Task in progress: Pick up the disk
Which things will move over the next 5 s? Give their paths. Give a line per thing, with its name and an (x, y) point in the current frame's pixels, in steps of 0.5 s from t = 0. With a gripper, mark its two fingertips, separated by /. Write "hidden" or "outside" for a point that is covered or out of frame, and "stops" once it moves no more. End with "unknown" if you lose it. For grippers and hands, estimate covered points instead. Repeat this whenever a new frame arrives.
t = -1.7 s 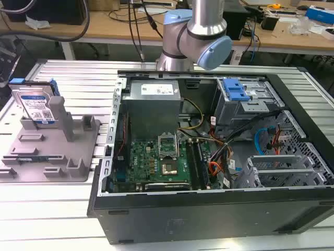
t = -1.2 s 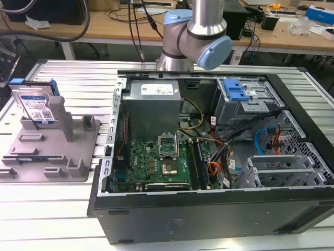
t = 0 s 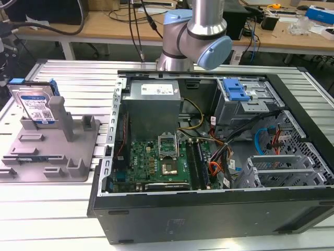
gripper: (0, 101)/(10, 96) (0, 101)/(13, 94) (0, 101)/(15, 93) (0, 101)/(16, 92) (0, 102)/(15, 91) (1, 102)/(15, 90) (1, 102)/(14, 89) (2, 102)/(13, 88) stops

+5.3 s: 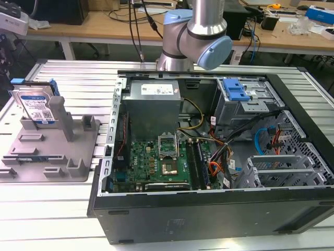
gripper: (4, 101)/(10, 87) (4, 97)/(12, 82) (5, 93)/(13, 78) (6, 89)/(15, 74) (7, 85)/(16, 71) (8, 81)/(18, 67) (9, 80)/(19, 66) (9, 81)/(18, 67) (10, 83)/(19, 69) (11, 85)/(20, 71) (12, 86)/(21, 73)

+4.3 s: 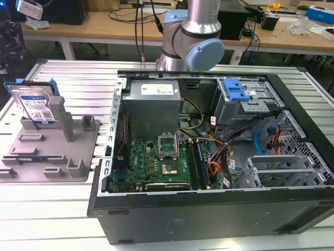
gripper: (10, 84)/(20, 71) (12, 86)/(21, 72) (13, 87)/(22, 74) (14, 89)/(23, 76) (15, 90)/(24, 78) (16, 91)/(25, 79) (17, 93)/(26, 80) (18, 94)/(26, 81) (18, 95)/(27, 82) stops

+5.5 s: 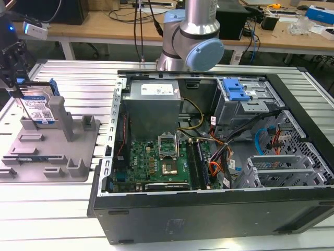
hard disk in blue caddy: (38, 105) (38, 105) (38, 105) (38, 105) (37, 103) (37, 102) (34, 96) (30, 87) (26, 78) (20, 66) (13, 51)
gripper: (19, 97)/(27, 85) (20, 97)/(26, 88) (21, 97)/(25, 89) (21, 97)/(25, 90) (20, 96)/(24, 88) (20, 94)/(23, 87) (16, 87)/(20, 80) (10, 77)/(14, 70) (4, 66)/(9, 58) (1, 52)/(2, 45) outside

